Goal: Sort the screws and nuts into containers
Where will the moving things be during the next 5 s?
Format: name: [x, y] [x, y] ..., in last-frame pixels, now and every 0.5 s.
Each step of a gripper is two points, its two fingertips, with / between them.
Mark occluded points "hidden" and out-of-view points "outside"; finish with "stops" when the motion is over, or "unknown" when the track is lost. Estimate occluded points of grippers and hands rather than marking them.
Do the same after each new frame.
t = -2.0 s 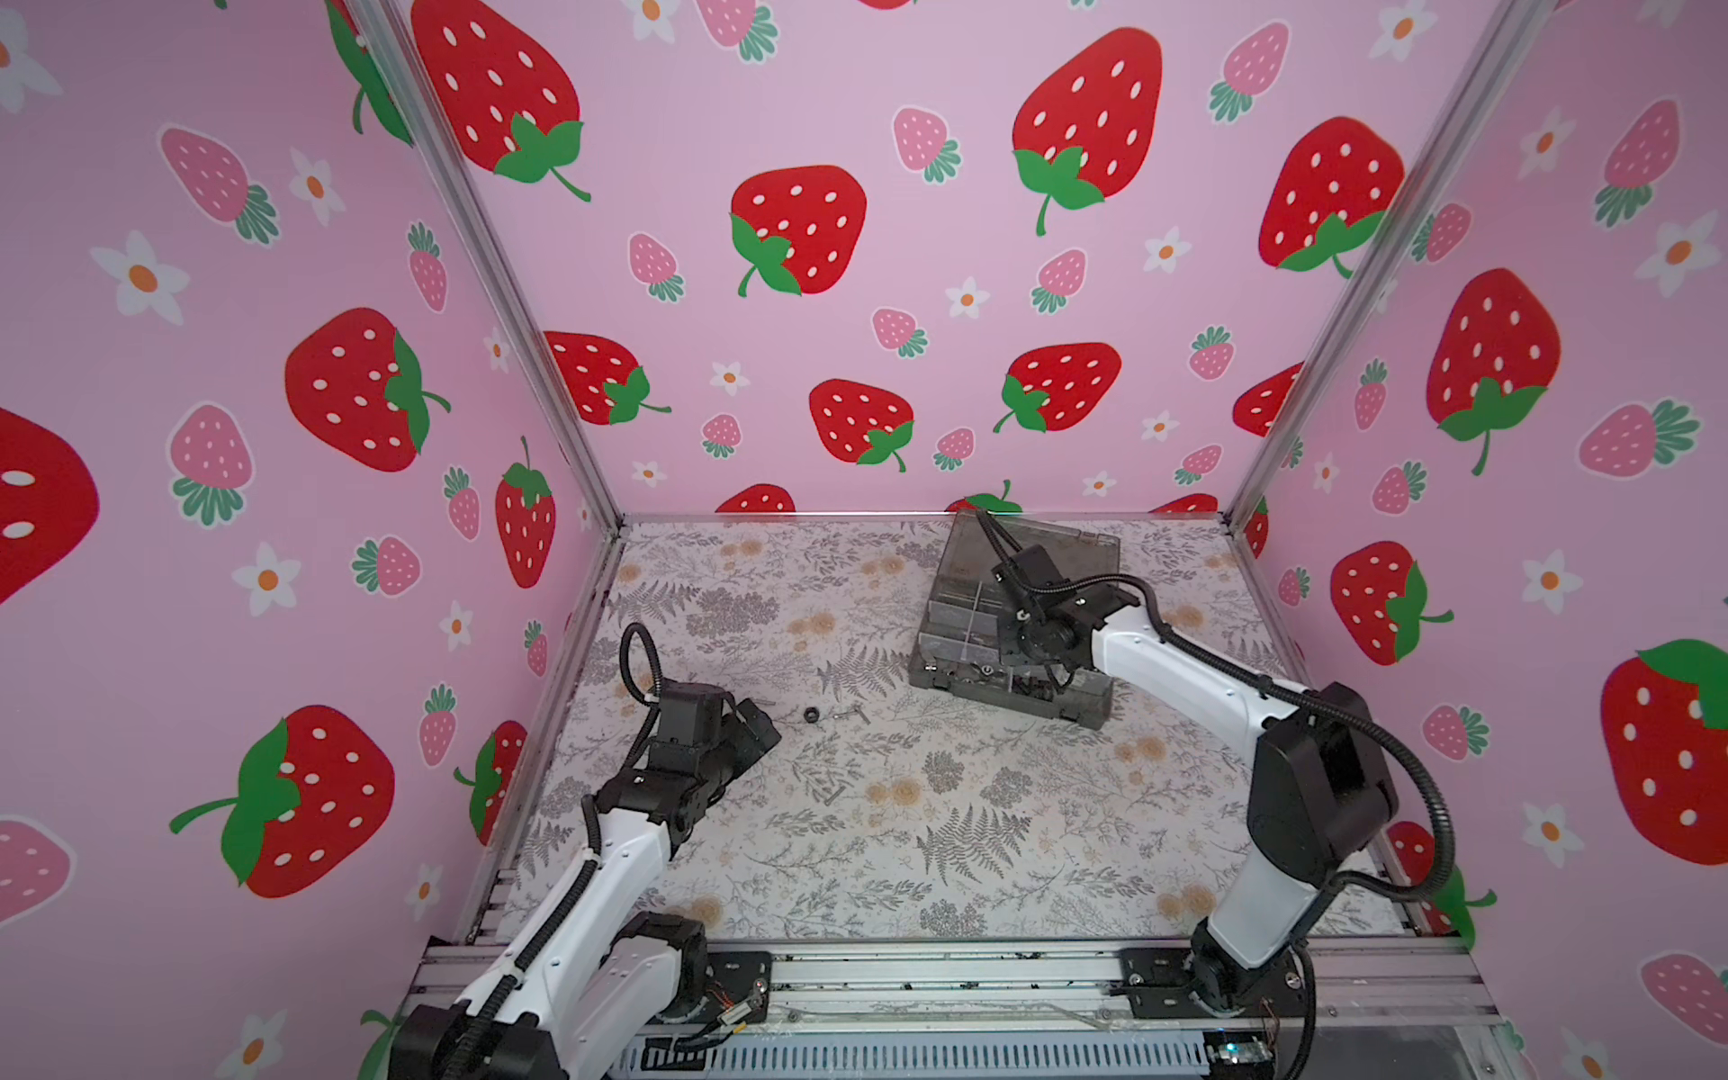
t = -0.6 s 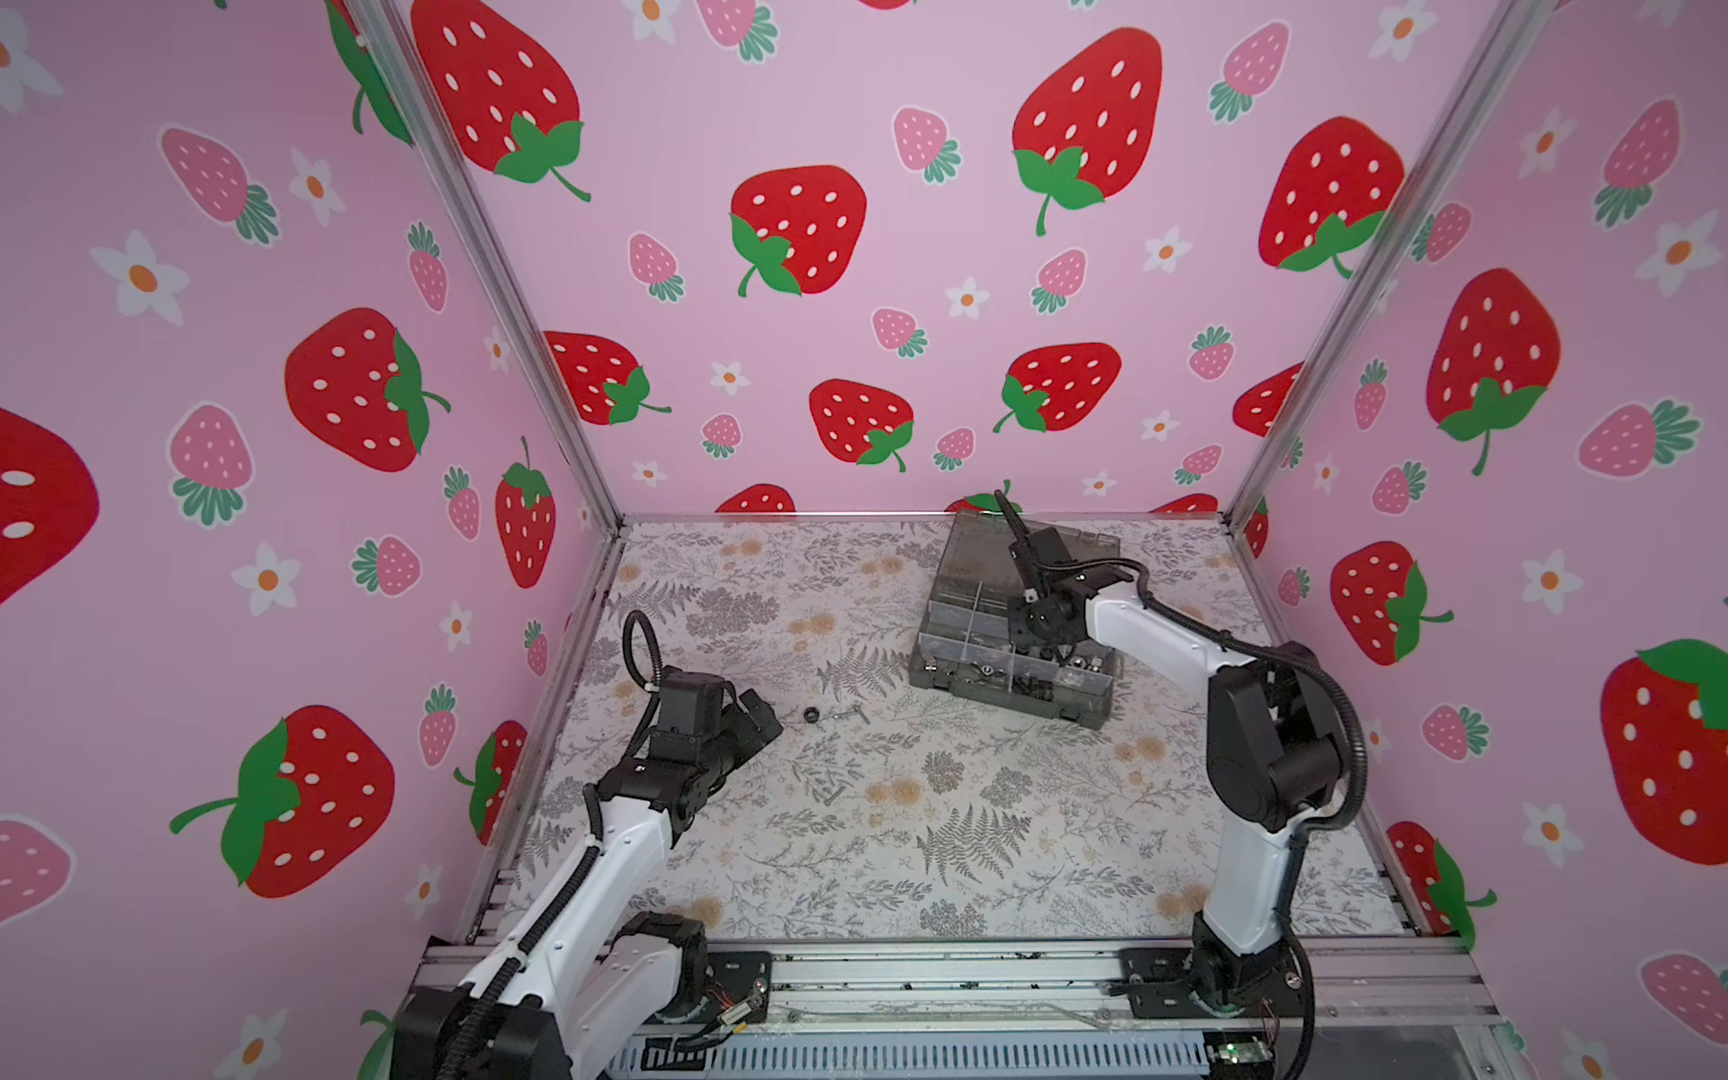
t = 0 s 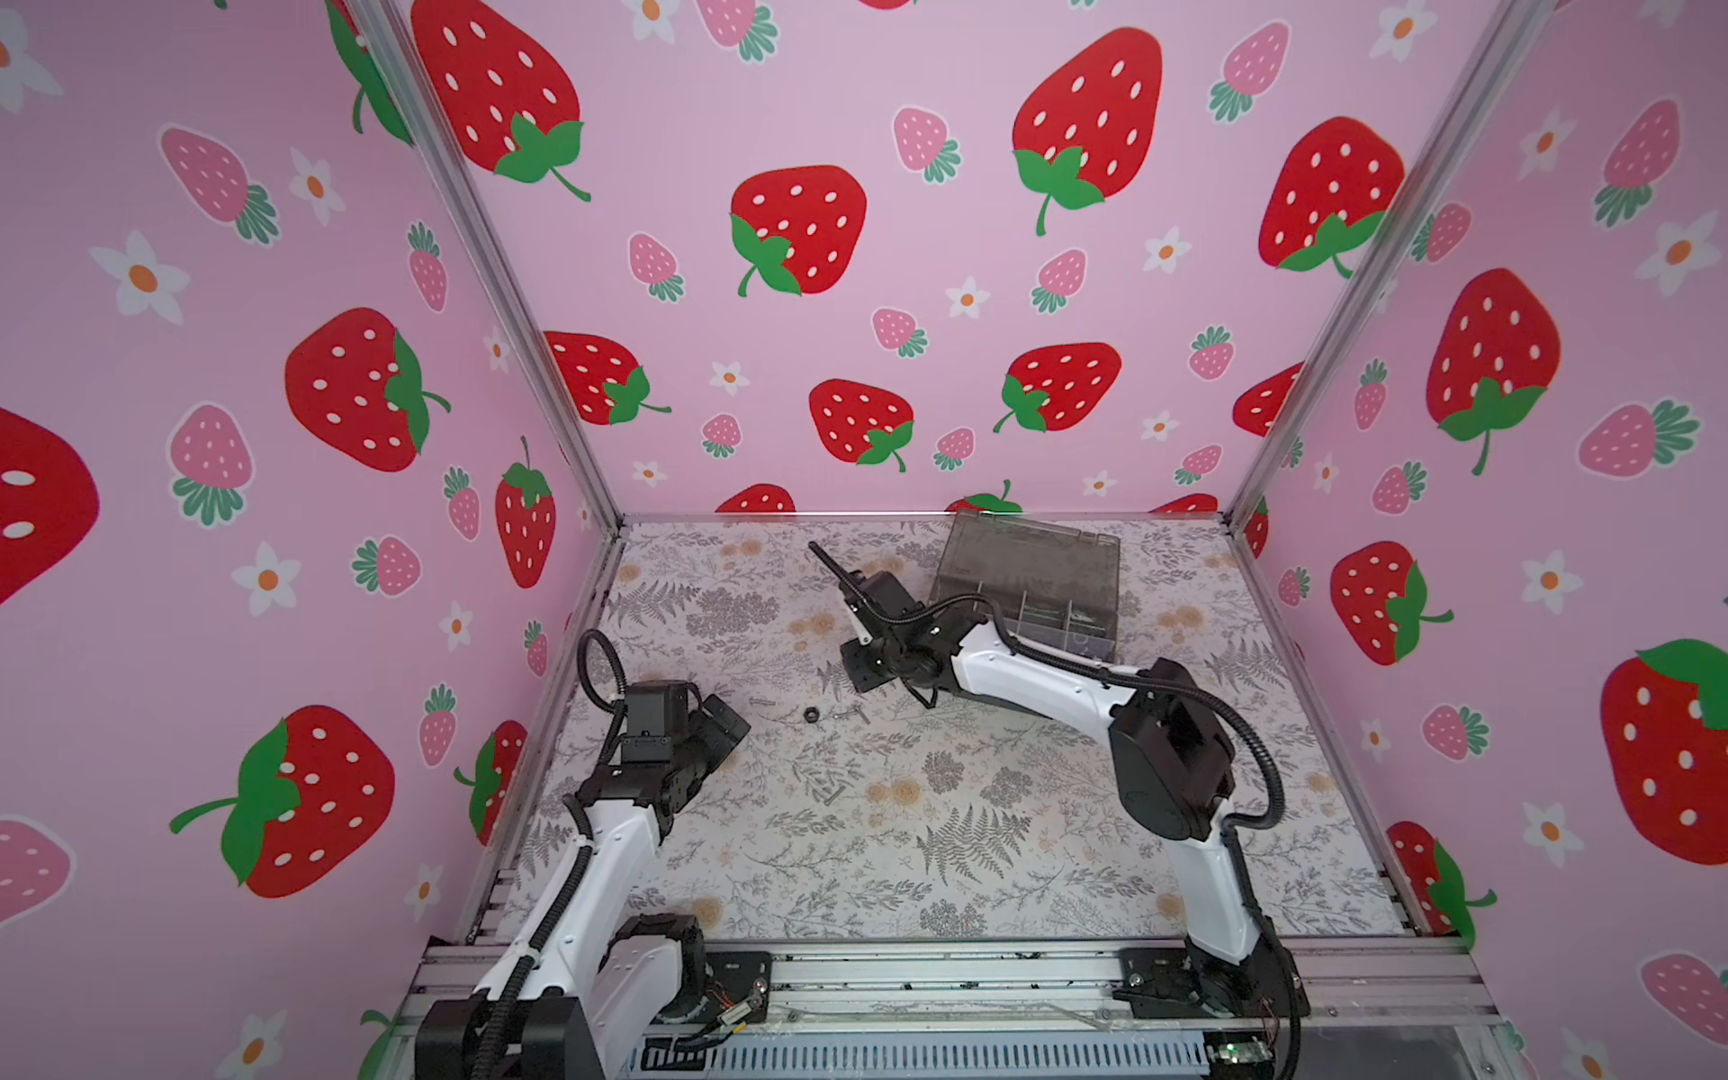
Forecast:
robot's left gripper: [690, 770]/[735, 716] [686, 783]/[726, 725] [689, 786]/[729, 728] [691, 787]/[730, 730] [691, 787]/[730, 730] [703, 780]/[743, 726] [731, 758]/[772, 712] [805, 720]/[852, 700] [836, 710]/[883, 698] [824, 714]/[875, 702] [818, 709]/[871, 696]
robot's right gripper: [845, 663]/[870, 653] [792, 691]/[818, 674] [793, 708]/[816, 690] [798, 719]/[817, 704] [802, 721]/[817, 708] [804, 719]/[814, 710] [832, 685]/[845, 678] [973, 653]/[987, 649] [1038, 653]/[1052, 652] stops

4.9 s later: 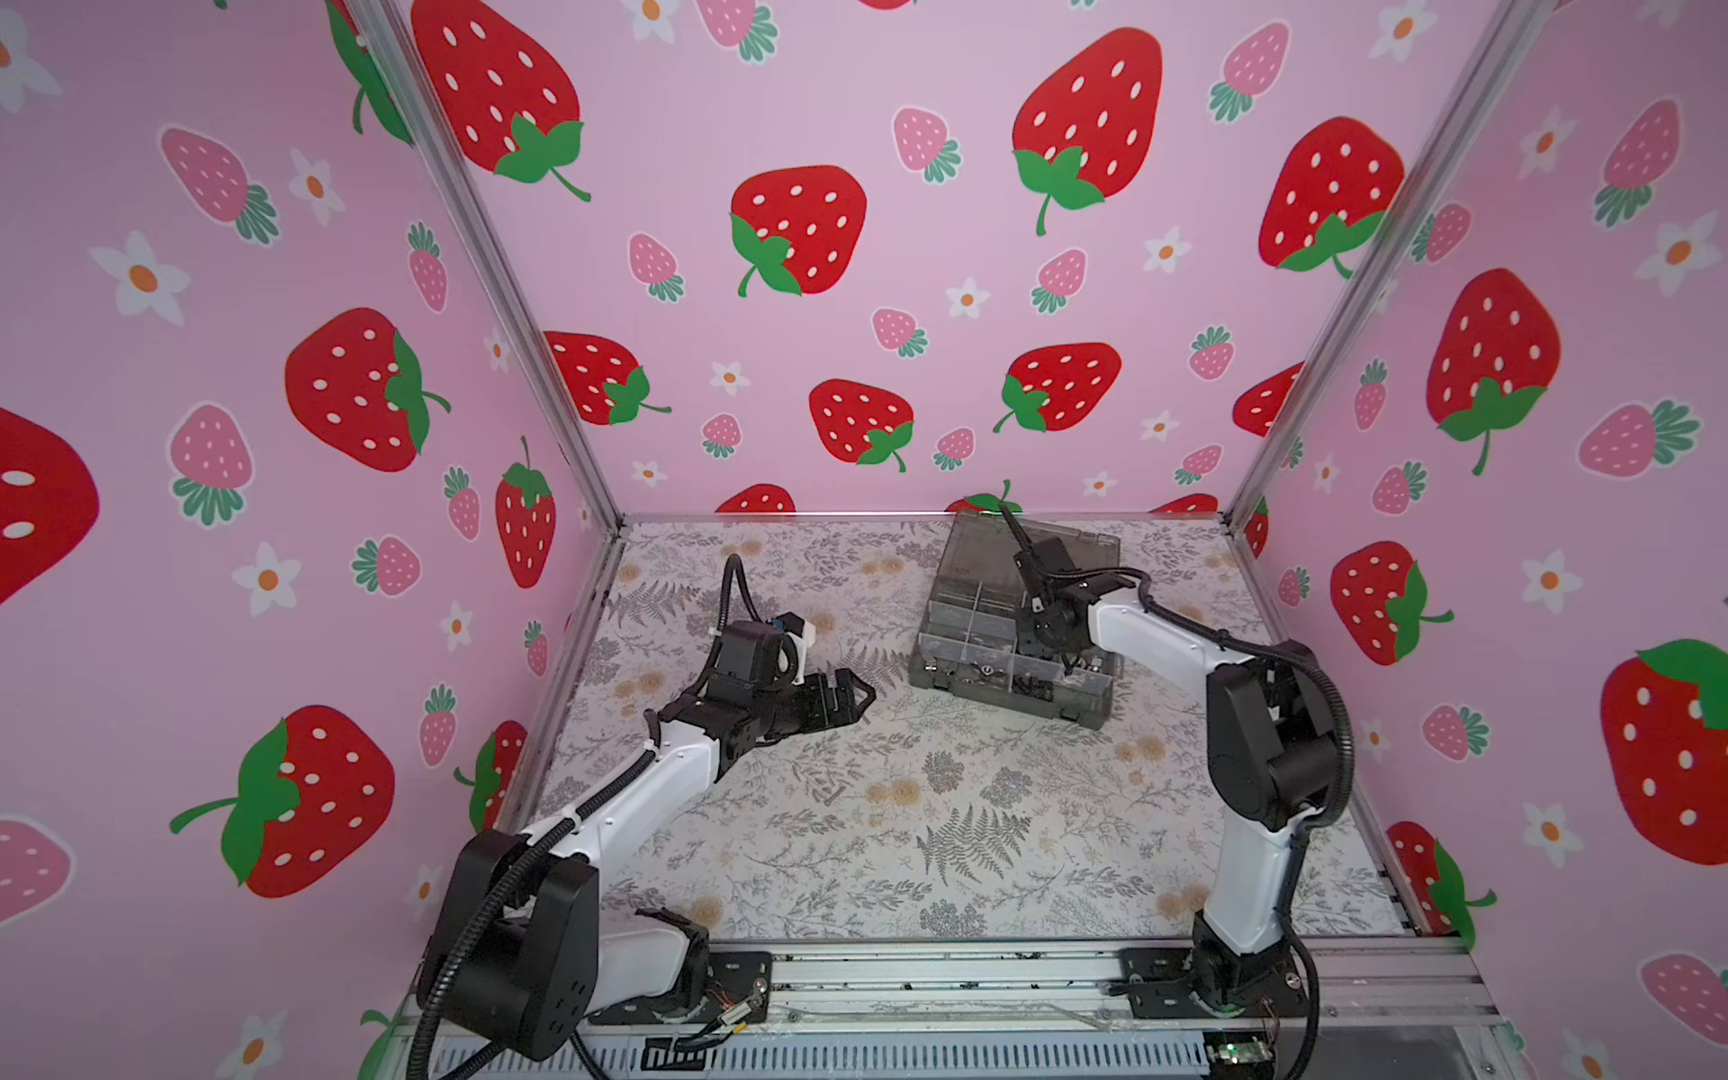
robot's left gripper: [822, 708]/[874, 696] [801, 712]/[856, 693] [771, 712]/[813, 686] [765, 704]/[790, 682] [763, 715]/[781, 697] stops
robot's right gripper: [1037, 637]/[1051, 636] [1027, 646]/[1053, 643] [1021, 619]/[1075, 615] [1012, 618]/[1076, 614] [1012, 622]/[1076, 618] [1012, 623]/[1076, 620] [1015, 614]/[1079, 611] [1017, 616]/[1082, 613] [1019, 619]/[1083, 617] stops

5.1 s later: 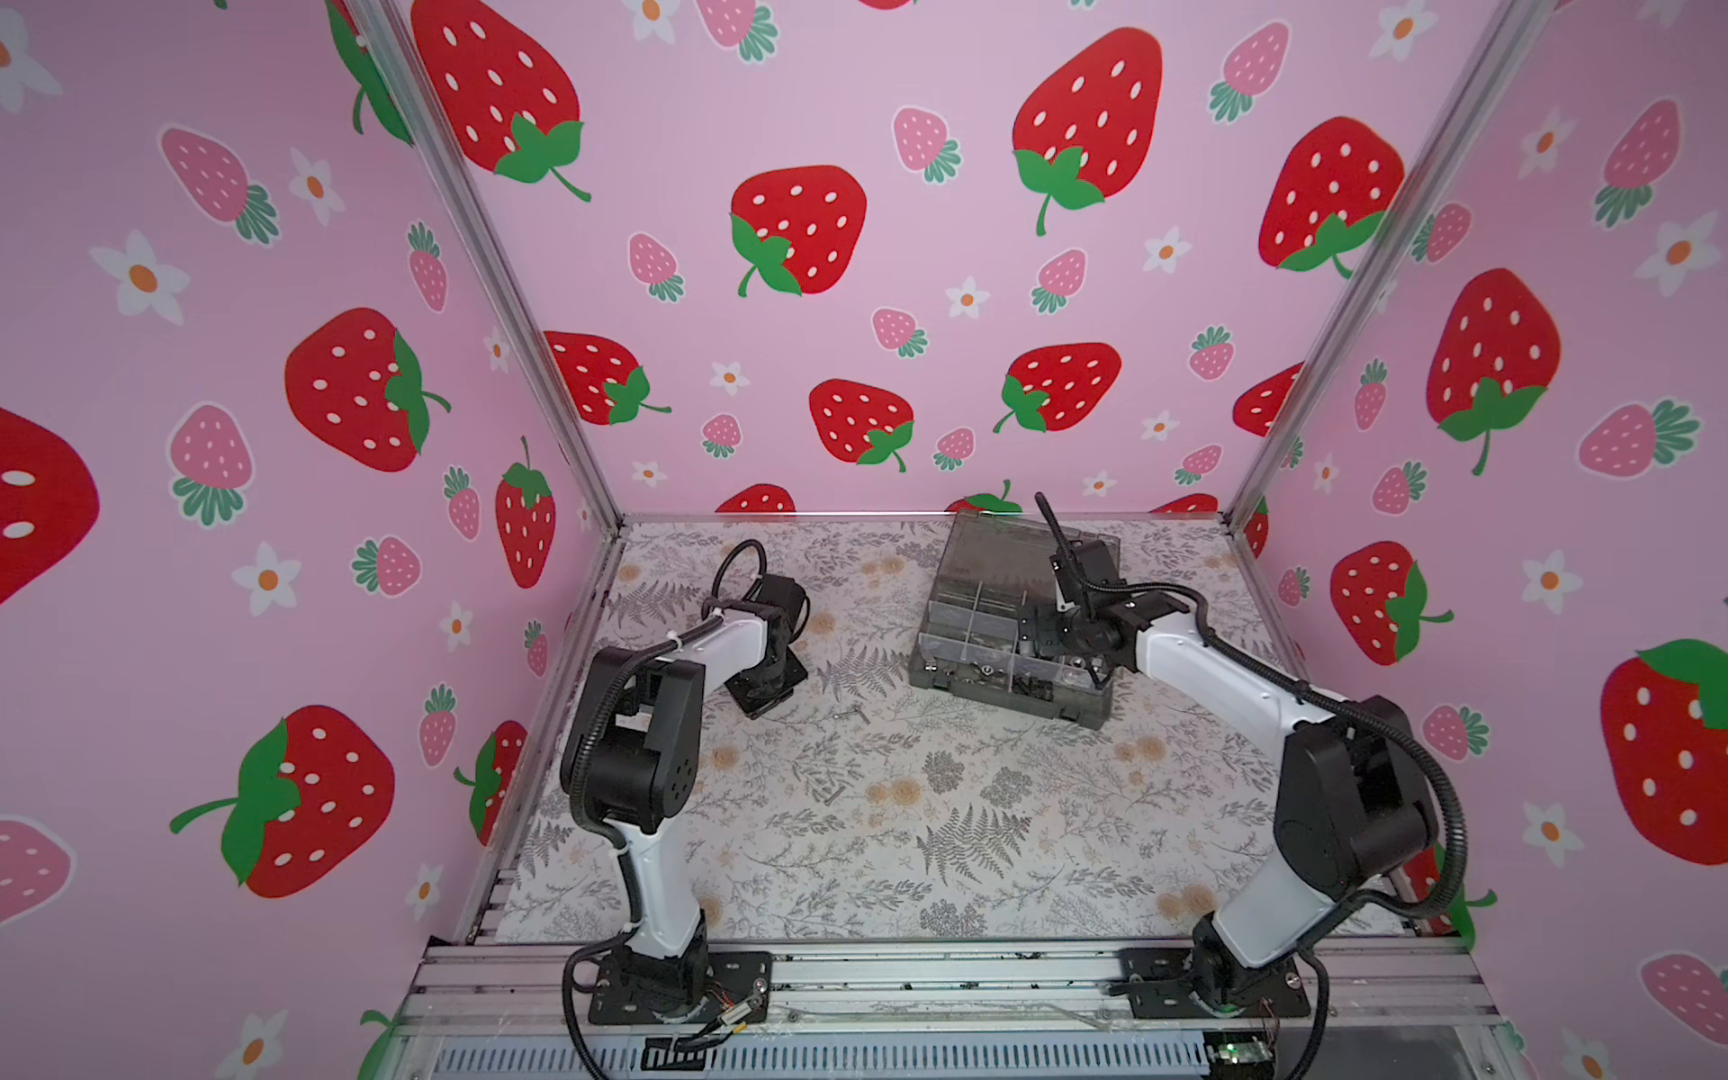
robot's left gripper: [771, 705]/[774, 703] [784, 704]/[788, 702] [839, 687]/[842, 685] [924, 625]/[928, 624] [957, 618]/[961, 618] [956, 625]/[963, 623] [946, 620]/[963, 617] [866, 667]/[893, 661] [856, 720]/[873, 714] stops
robot's right gripper: [1024, 630]/[1089, 629] [1025, 630]/[1091, 629] [1038, 628]/[1105, 630] stops

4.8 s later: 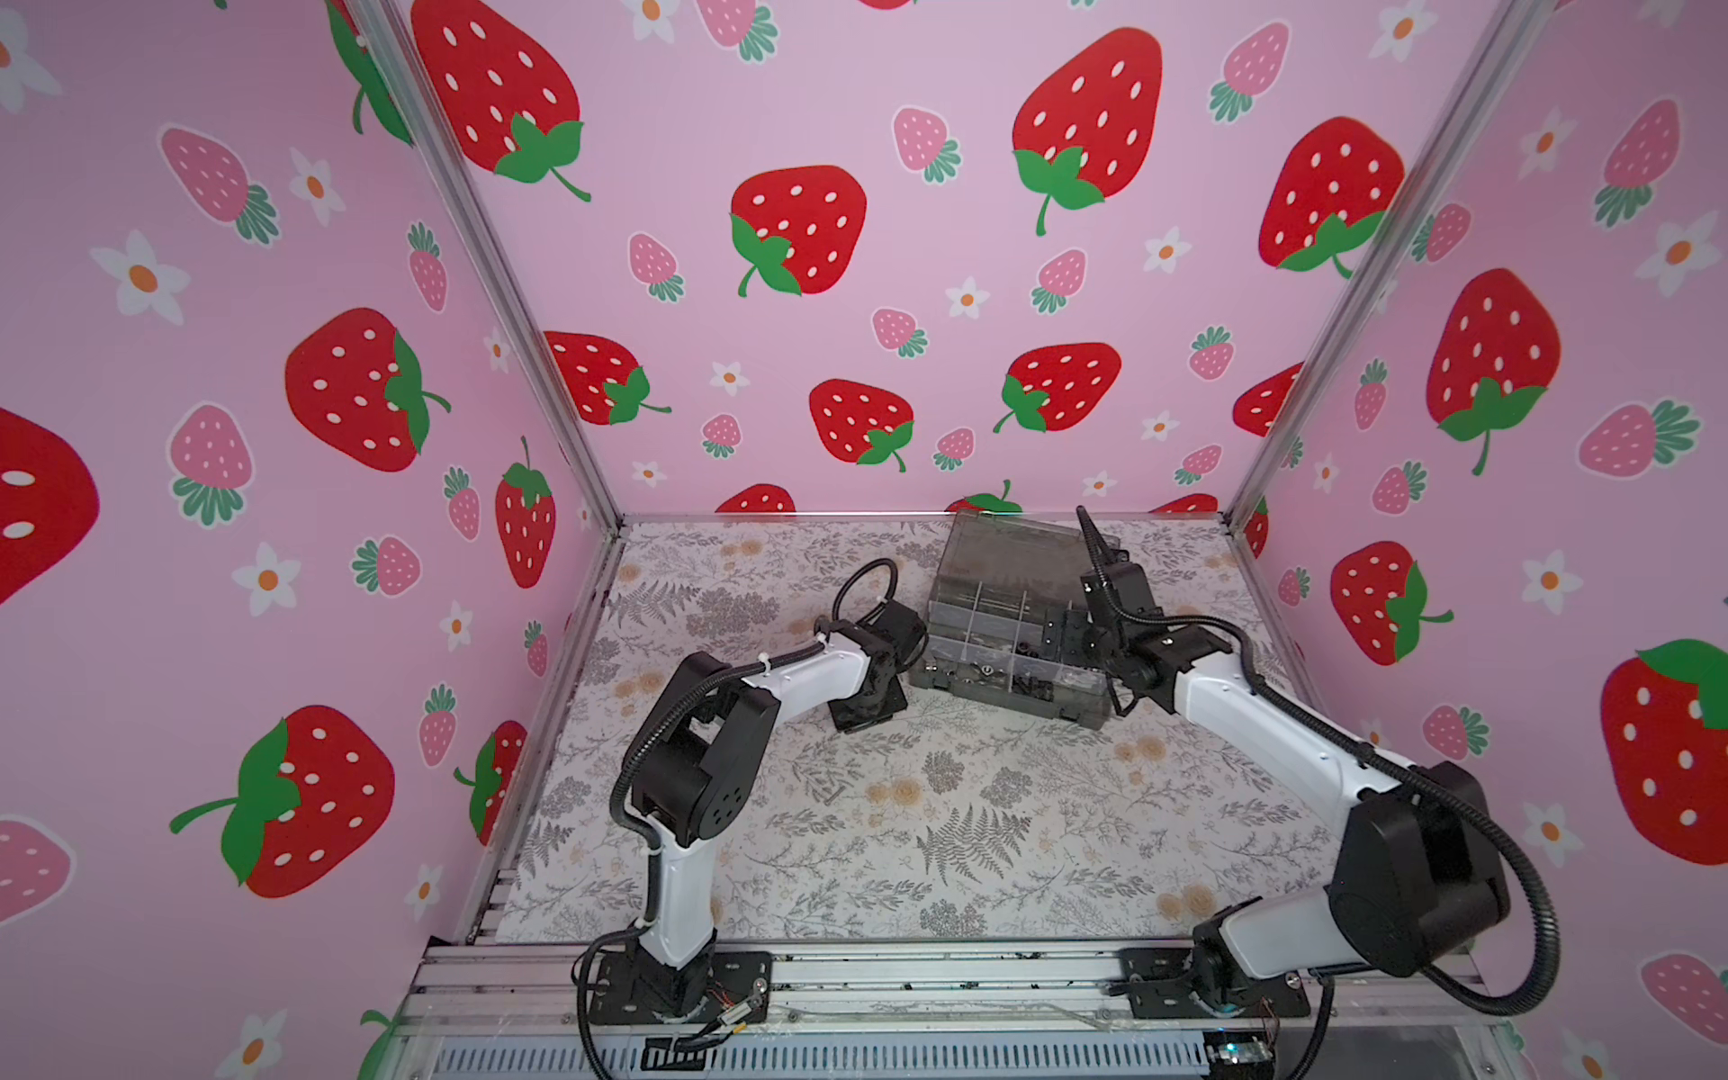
robot's left gripper: [864, 720]/[874, 716] [868, 718]/[871, 717] [865, 696]/[868, 695] [899, 639]/[902, 638] [951, 608]/[954, 607] [957, 617]/[961, 616] [945, 615]/[964, 610] [870, 655]/[917, 637] [814, 713]/[872, 677] [827, 734]/[879, 698] [829, 734]/[878, 699]

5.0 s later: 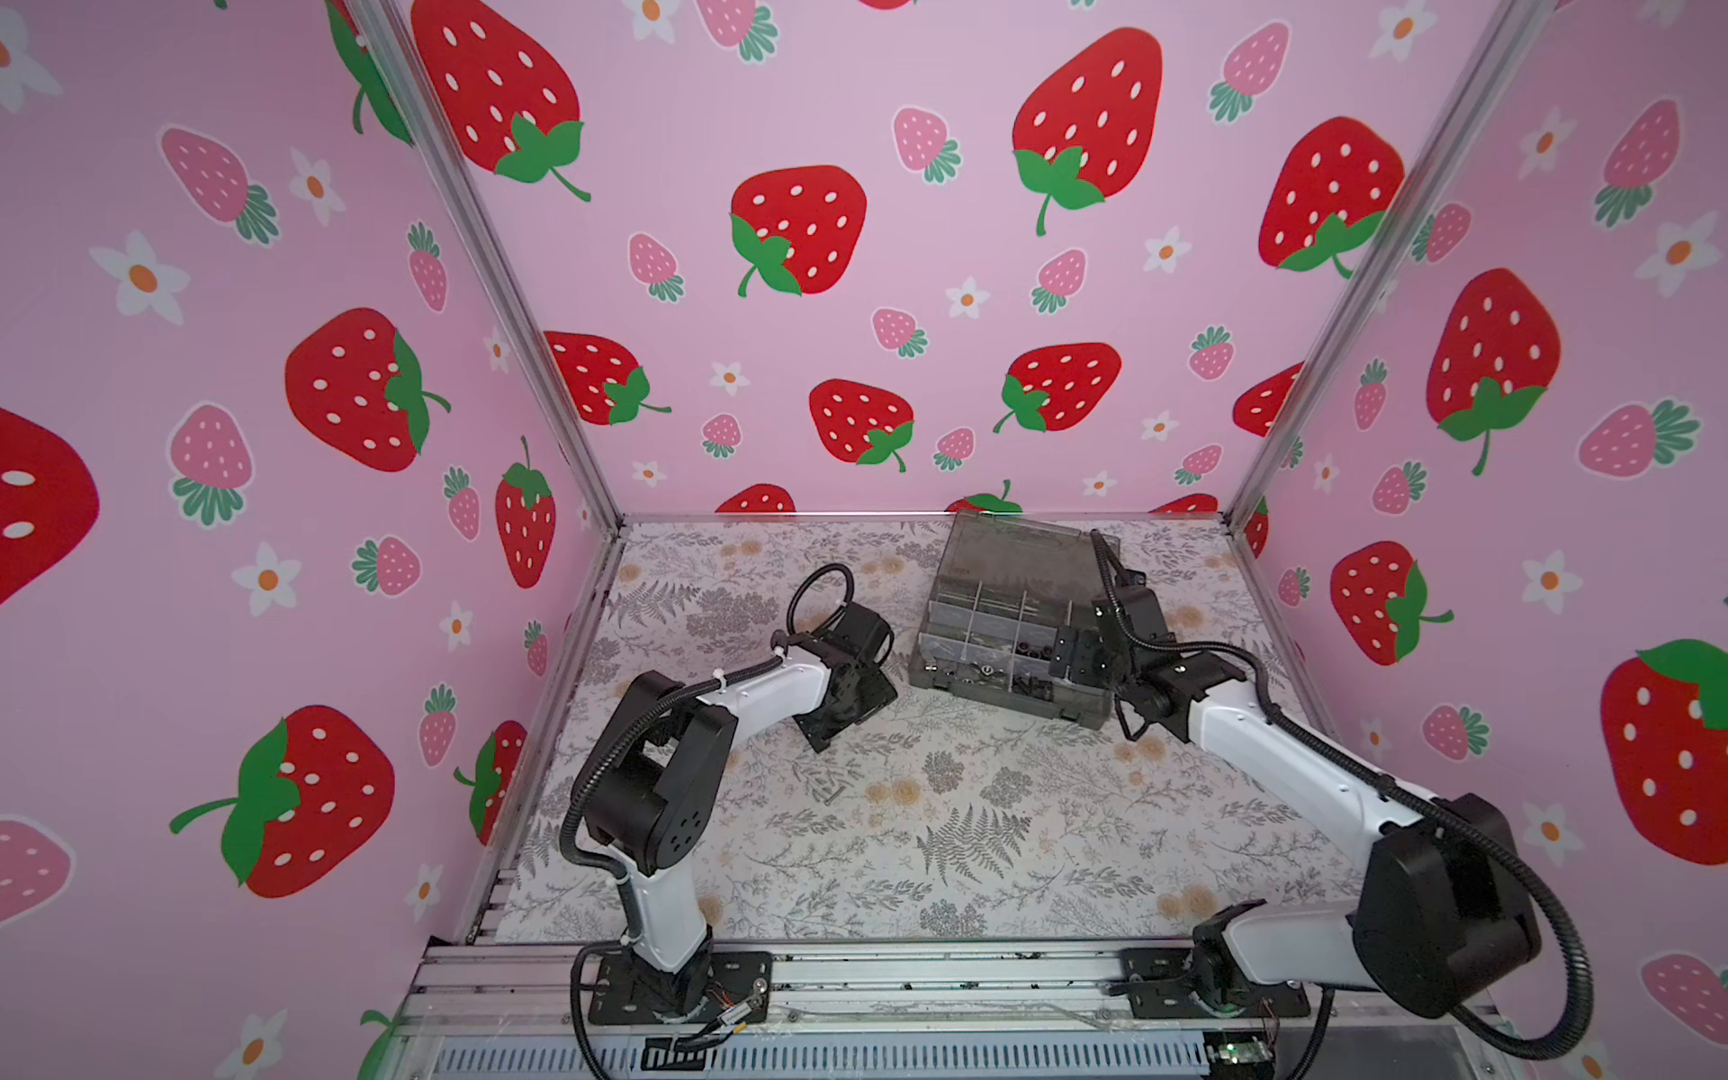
robot's left gripper: [830, 734]/[879, 699] [836, 727]/[876, 696] [854, 720]/[890, 693] [839, 711]/[869, 689] [839, 699]/[864, 684] [841, 684]/[862, 675] [849, 689]/[864, 684] [850, 690]/[853, 688] [849, 691]/[852, 690] [867, 670]/[870, 669] [933, 623]/[936, 623]

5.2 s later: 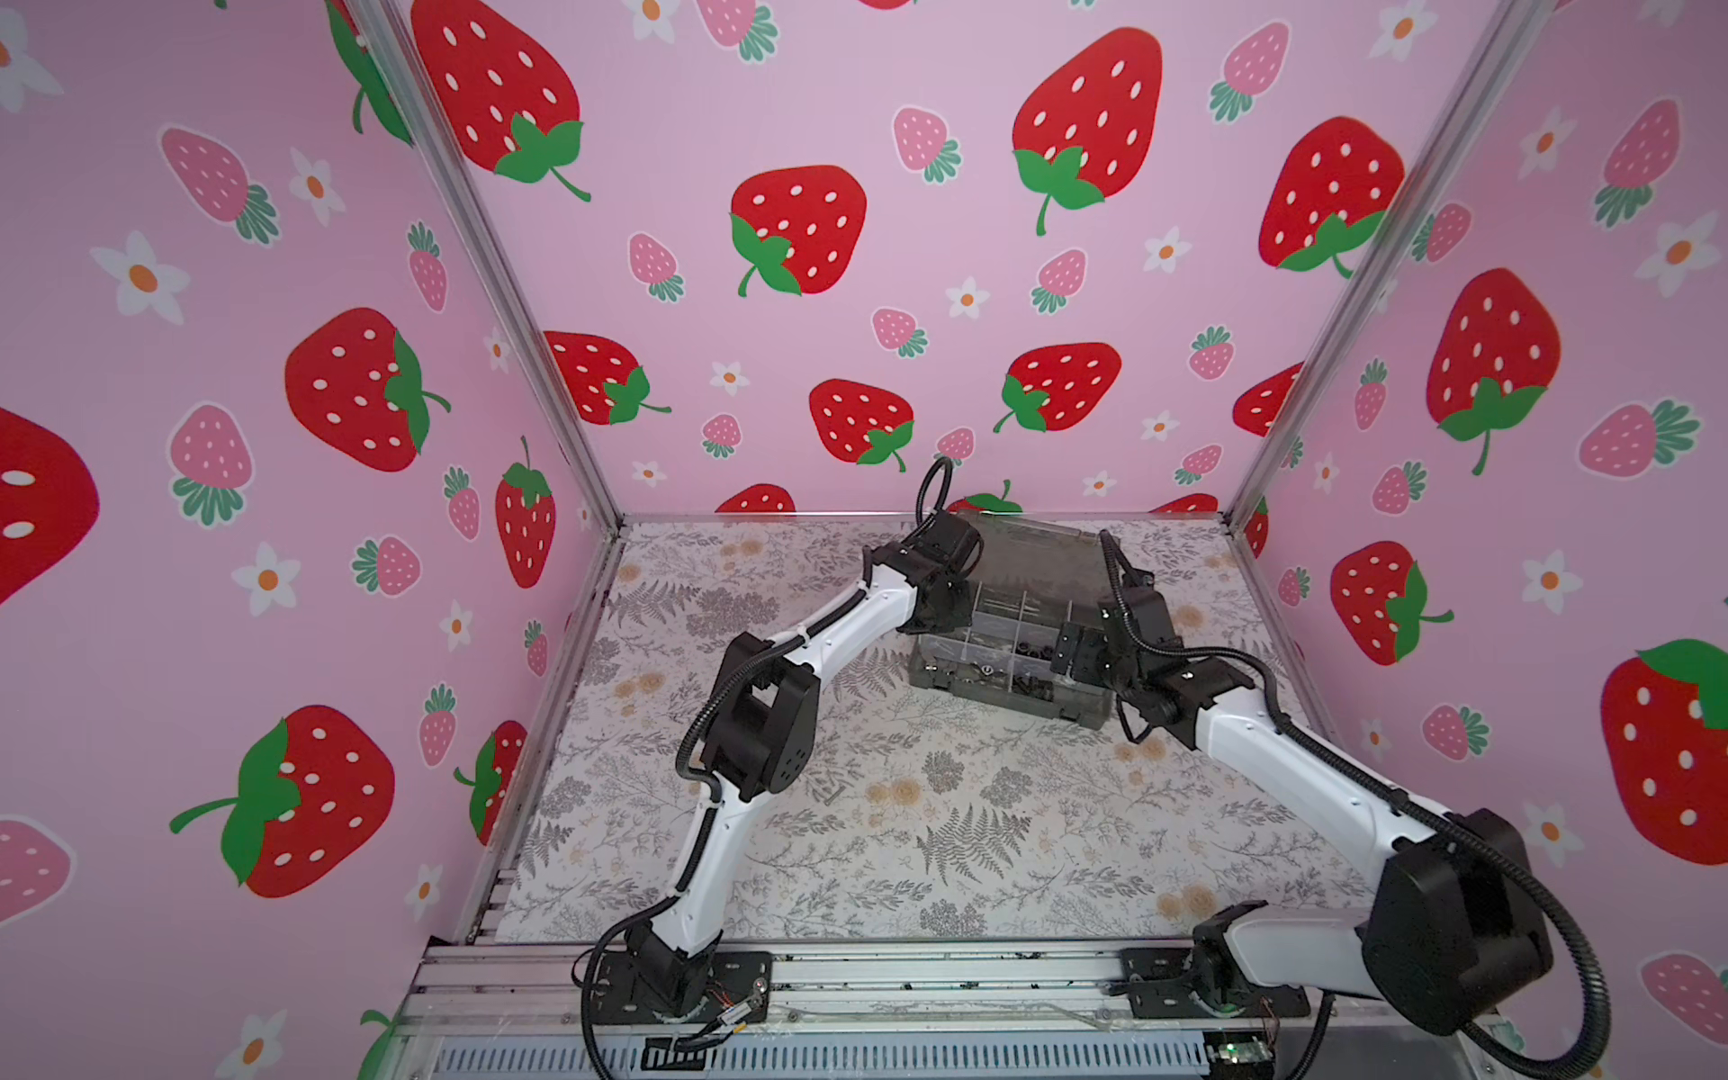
robot's left gripper: [947, 621]/[950, 620] [951, 622]/[959, 621] [944, 619]/[963, 617] [851, 704]/[899, 708] [814, 779]/[851, 787] [821, 797]/[845, 804] [826, 791]/[841, 795] [829, 793]/[834, 794] [829, 794]/[832, 794] [837, 787]/[840, 788] [892, 714]/[895, 714]

